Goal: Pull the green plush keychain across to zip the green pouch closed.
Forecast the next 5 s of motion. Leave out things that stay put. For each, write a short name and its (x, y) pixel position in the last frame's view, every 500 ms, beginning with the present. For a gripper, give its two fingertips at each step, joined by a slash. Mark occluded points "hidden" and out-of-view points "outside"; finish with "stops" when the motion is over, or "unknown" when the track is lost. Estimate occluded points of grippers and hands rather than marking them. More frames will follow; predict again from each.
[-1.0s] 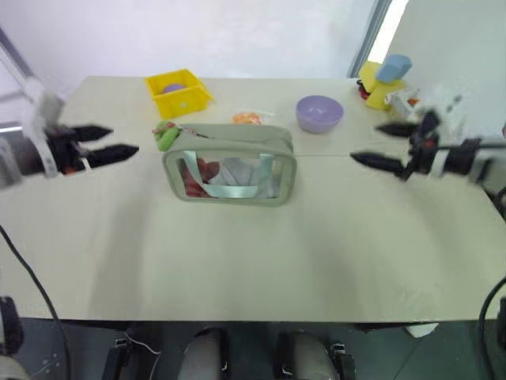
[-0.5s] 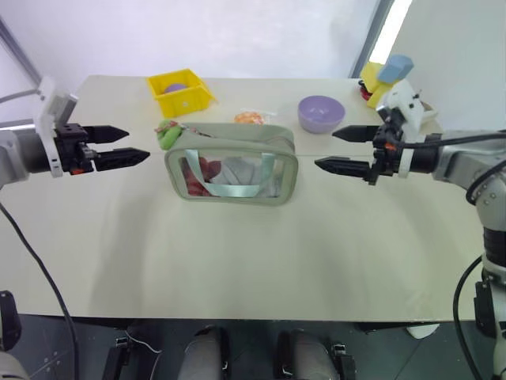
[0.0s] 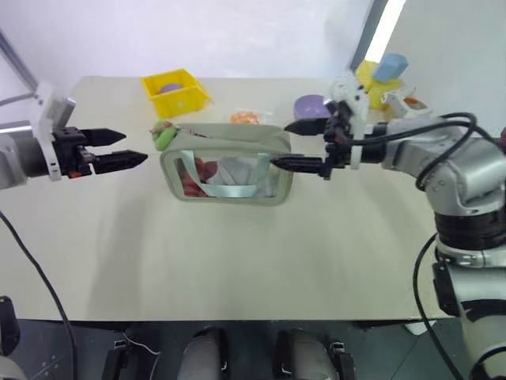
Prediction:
green zipper pouch: (229, 165) (225, 165) (229, 173) (230, 174) (231, 174) (228, 174) (230, 173) stops
green plush keychain: (167, 135) (163, 136) (167, 139) (171, 133) (180, 116) (231, 137) (244, 138) stops
left gripper: (149, 156)/(126, 136) (156, 167)/(134, 146) (150, 166)/(127, 147) (172, 150)/(154, 135) (177, 124)/(171, 119) (225, 143)/(221, 134) (192, 176)/(184, 152) (186, 169)/(183, 165) (175, 150)/(166, 131) (184, 159)/(180, 153) (185, 162)/(181, 155)
right gripper: (269, 161)/(283, 128) (246, 165)/(254, 146) (251, 172)/(254, 160) (254, 178)/(260, 165) (255, 178)/(262, 165) (254, 177)/(261, 163) (254, 173)/(262, 160) (252, 173)/(261, 160) (253, 173)/(262, 160) (252, 173)/(262, 160) (248, 155)/(252, 137)

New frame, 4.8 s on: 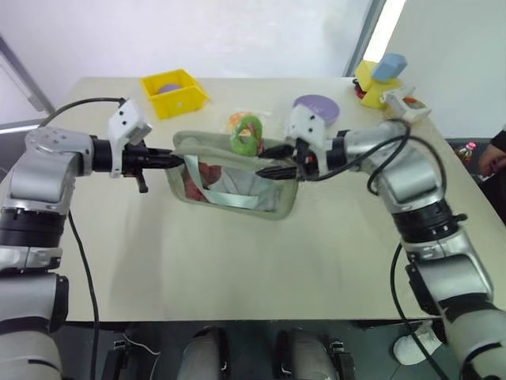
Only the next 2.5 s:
green plush keychain: (247, 135) (247, 136) (283, 141) (320, 145) (334, 156) (315, 171)
left gripper: (185, 161)/(181, 154) (185, 163)/(181, 155) (187, 167)/(183, 159) (189, 170)/(185, 163) (187, 172)/(181, 163) (172, 170)/(156, 151)
right gripper: (255, 173)/(257, 155) (238, 128)/(244, 111) (281, 137)/(283, 124) (323, 146)/(322, 137) (339, 159)/(339, 149) (321, 165)/(336, 143)

